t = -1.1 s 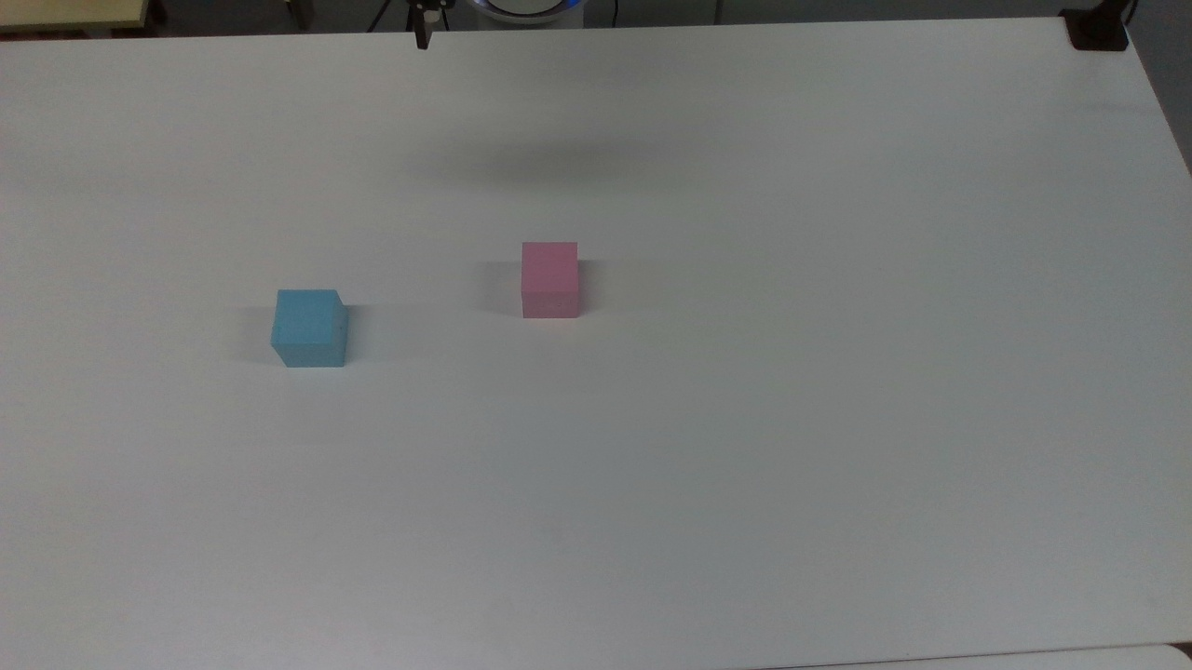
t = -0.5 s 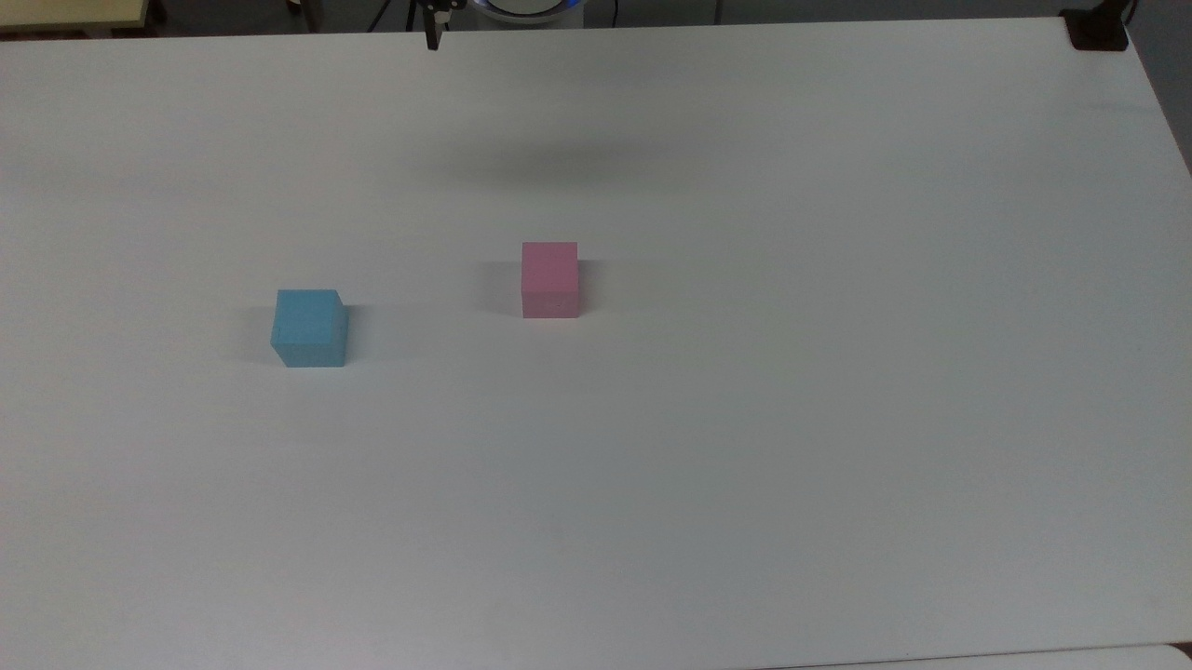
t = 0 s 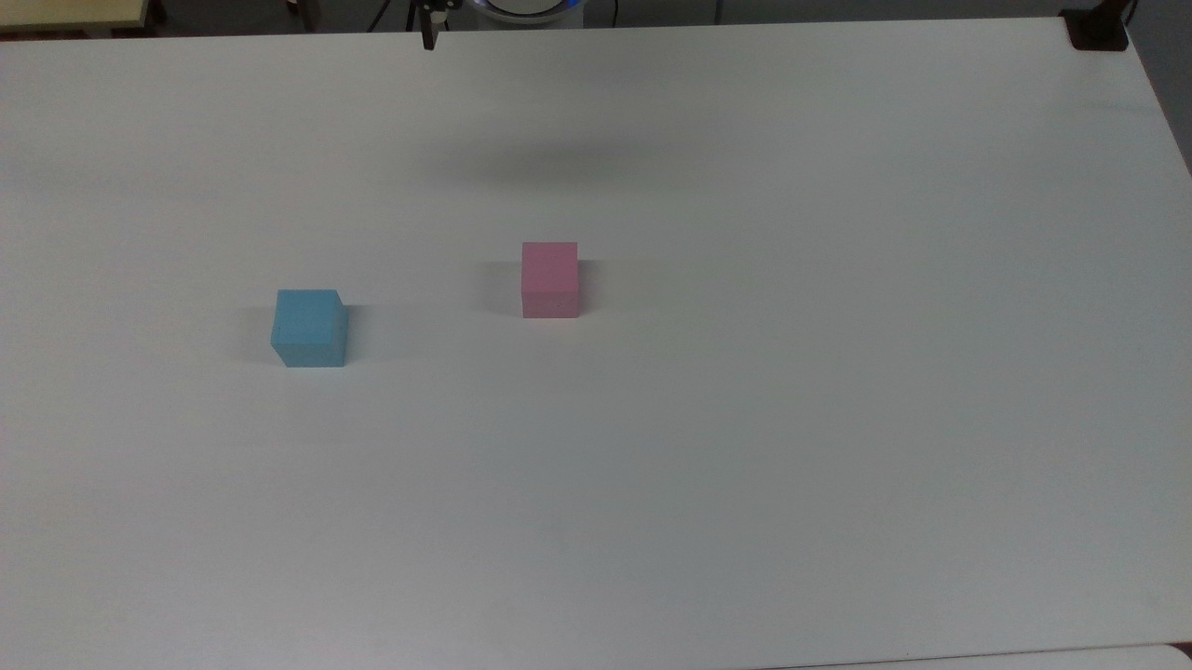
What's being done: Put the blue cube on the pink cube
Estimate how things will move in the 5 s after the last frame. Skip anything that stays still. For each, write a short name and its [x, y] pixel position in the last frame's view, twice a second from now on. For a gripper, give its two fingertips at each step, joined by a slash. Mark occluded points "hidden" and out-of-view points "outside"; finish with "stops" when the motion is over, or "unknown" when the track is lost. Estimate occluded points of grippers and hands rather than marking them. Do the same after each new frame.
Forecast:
blue cube: [309, 328] [309, 328] [309, 328] [309, 328] [309, 328] [309, 328] [306, 328] [362, 239] [464, 223] [528, 230] [541, 244]
black robot gripper: [309, 30]/[428, 48] [238, 60]/[357, 79] [210, 161]/[322, 175] [230, 247]/[334, 257] [263, 305]/[360, 312] [256, 312]/[350, 318] [273, 324]/[342, 334] [327, 234]/[399, 245] [430, 218]/[499, 228] [496, 226]/[561, 235] [509, 240]/[572, 248]

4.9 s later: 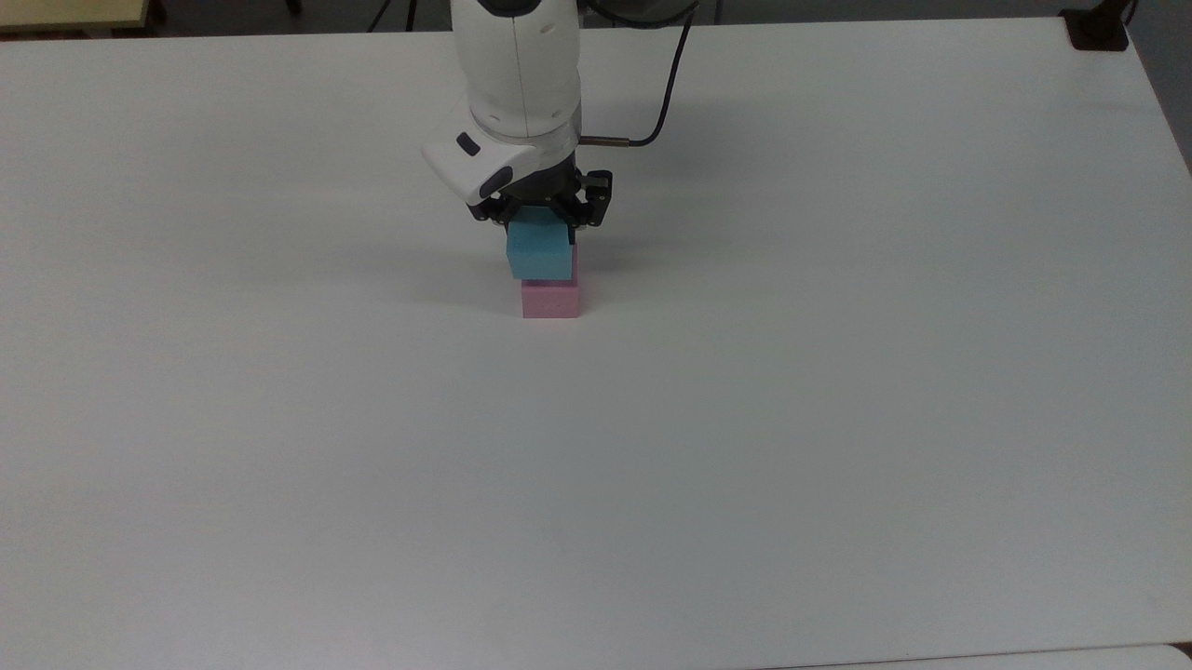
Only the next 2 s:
black robot gripper: [509, 236]/[572, 244] [512, 251]/[574, 258] [493, 245]/[578, 256] [400, 133]/[502, 159] [257, 29]/[370, 53]

